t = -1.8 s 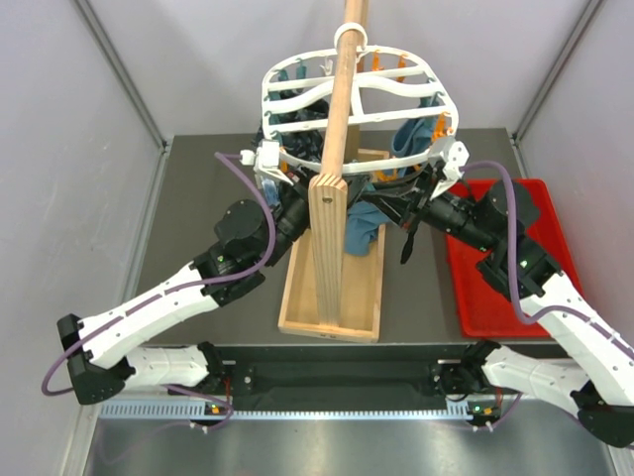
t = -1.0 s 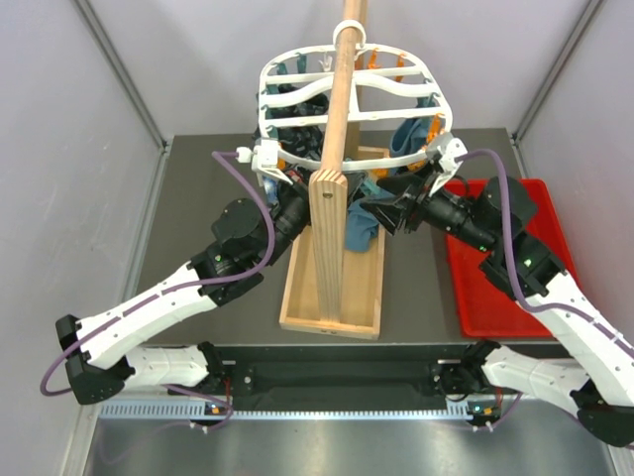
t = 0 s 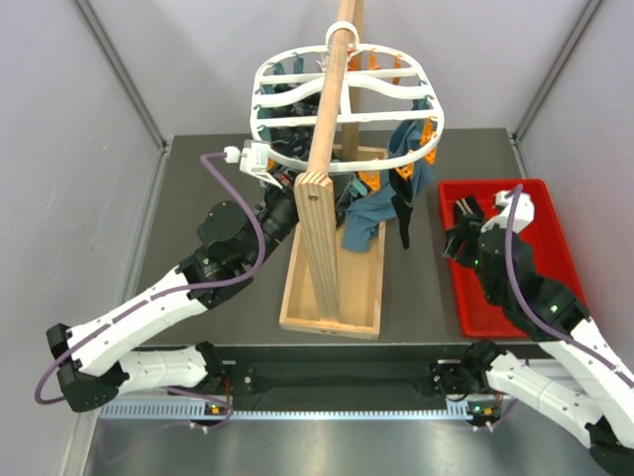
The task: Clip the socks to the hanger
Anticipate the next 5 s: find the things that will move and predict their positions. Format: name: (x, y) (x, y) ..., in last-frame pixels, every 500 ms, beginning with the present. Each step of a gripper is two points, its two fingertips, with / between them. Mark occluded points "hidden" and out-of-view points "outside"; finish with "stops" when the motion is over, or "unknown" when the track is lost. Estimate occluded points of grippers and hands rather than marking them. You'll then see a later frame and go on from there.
black sock with white stripes: (402, 201) (387, 218) (391, 210) (393, 213) (401, 209) (404, 210) (409, 211) (401, 213) stops
black sock with white stripes: (477, 222) (477, 222) (477, 222) (477, 222) (477, 223) (477, 226) (477, 228) (477, 229) (477, 222) (477, 208) (479, 206)
robot's left gripper: (349, 174)/(351, 175) (345, 178)/(347, 178) (346, 178)/(348, 178) (352, 179)/(354, 179) (359, 181)/(361, 181) stops
robot's right gripper: (450, 230)/(474, 235) (490, 213)/(509, 225) (464, 208)/(476, 220) (461, 210)/(470, 222) (471, 215)/(473, 218) (479, 212)/(483, 215) (476, 219)/(488, 225) (464, 224)/(474, 228) (470, 223)/(470, 223) (483, 204)/(483, 204) (476, 219)/(477, 219)

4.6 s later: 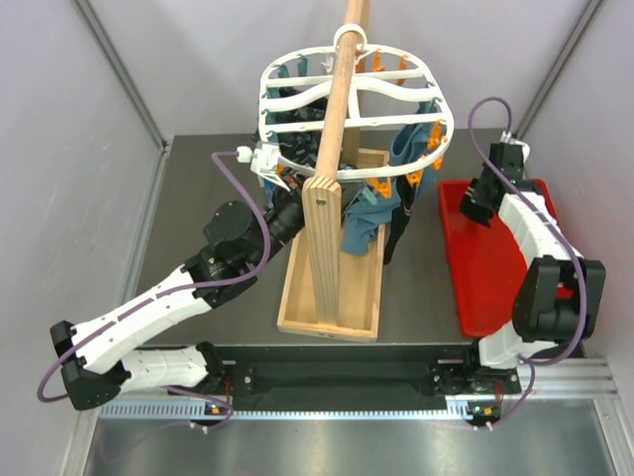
black sock with white stripes: (477, 205) (479, 206) (480, 207) (482, 207) (483, 208) (458, 206) (426, 260) (394, 299) (379, 269) (369, 243) (371, 236)
robot's right gripper: (482, 200)/(483, 200) (475, 221)/(479, 222) (467, 215)/(485, 219) (467, 221)/(474, 223) (482, 207)/(482, 207) (458, 197)/(458, 197) (429, 253)/(429, 253) (397, 293)/(397, 292) (370, 250)/(370, 250) (375, 228)/(375, 228) (378, 220)/(378, 220)

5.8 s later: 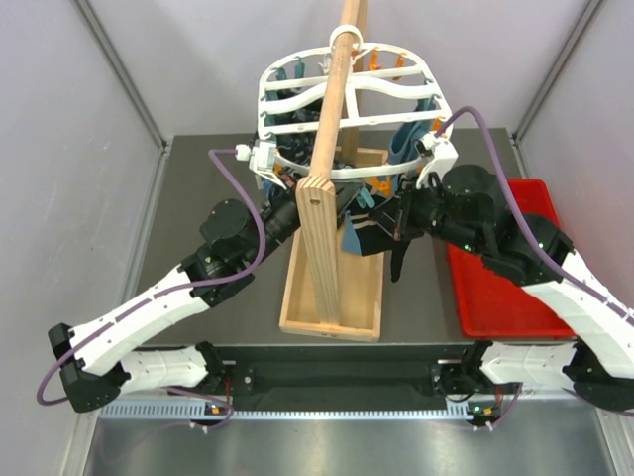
black sock with white stripes: (399, 224) (400, 216) (402, 217) (401, 220) (399, 223) (397, 221) (390, 222) (380, 225) (369, 229) (383, 226) (387, 224)
black sock with white stripes: (372, 228) (373, 227) (373, 226) (375, 224) (376, 223) (374, 223) (352, 234) (311, 250) (306, 248) (323, 236) (332, 245)
white round clip hanger: (354, 109) (355, 109) (355, 109) (356, 109) (354, 109) (349, 111) (346, 114) (343, 117) stops
wooden stand with tray base: (332, 199) (332, 199) (332, 199) (332, 199) (331, 200) (328, 201) (327, 204) (325, 207) stops
robot's left gripper: (360, 184)/(361, 184) (359, 184)/(361, 184) (360, 184)/(362, 185) (361, 185)/(363, 185) (360, 184)/(363, 185) (352, 186)/(362, 189) (335, 195)/(359, 201) (323, 209)/(349, 214) (304, 214)/(331, 216) (271, 217)/(300, 217) (239, 236)/(266, 234)
robot's right gripper: (372, 213)/(372, 213) (371, 212)/(372, 212) (370, 211)/(371, 211) (375, 207)/(375, 207) (374, 207)/(374, 207) (373, 205)/(373, 205) (363, 207)/(369, 204) (362, 215)/(374, 210) (365, 211)/(379, 206) (367, 211)/(384, 204) (371, 235)/(398, 220)

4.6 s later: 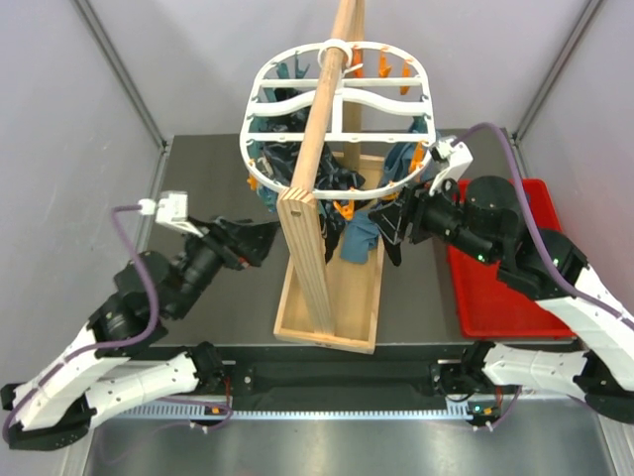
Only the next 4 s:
black sock with white stripes: (388, 224) (389, 226) (394, 237) (366, 242) (358, 250) (363, 237) (381, 216) (369, 228) (368, 215)
black sock with white stripes: (330, 232) (334, 249) (341, 255) (307, 250) (295, 246) (307, 240) (315, 226) (313, 228) (302, 222)
white round clip hanger: (339, 119) (343, 121) (341, 121) (333, 123) (331, 122) (332, 114) (341, 99) (335, 102) (334, 102)
wooden stand with tray base: (322, 210) (322, 210) (322, 210) (322, 210) (322, 209) (325, 199) (331, 184) stops
robot's left gripper: (253, 220)/(280, 220) (242, 242)/(269, 240) (254, 284)/(283, 276) (255, 303)/(286, 297) (277, 304)/(288, 301) (286, 294)/(291, 293) (280, 283)/(292, 281) (257, 267)/(283, 258) (270, 286)/(285, 279)
robot's right gripper: (371, 213)/(390, 206) (367, 255)/(395, 233) (376, 310)/(395, 286) (372, 311)/(401, 308) (370, 313)/(389, 313) (374, 299)/(381, 300) (373, 289)/(392, 290) (380, 287)/(409, 285) (386, 287)/(403, 284)

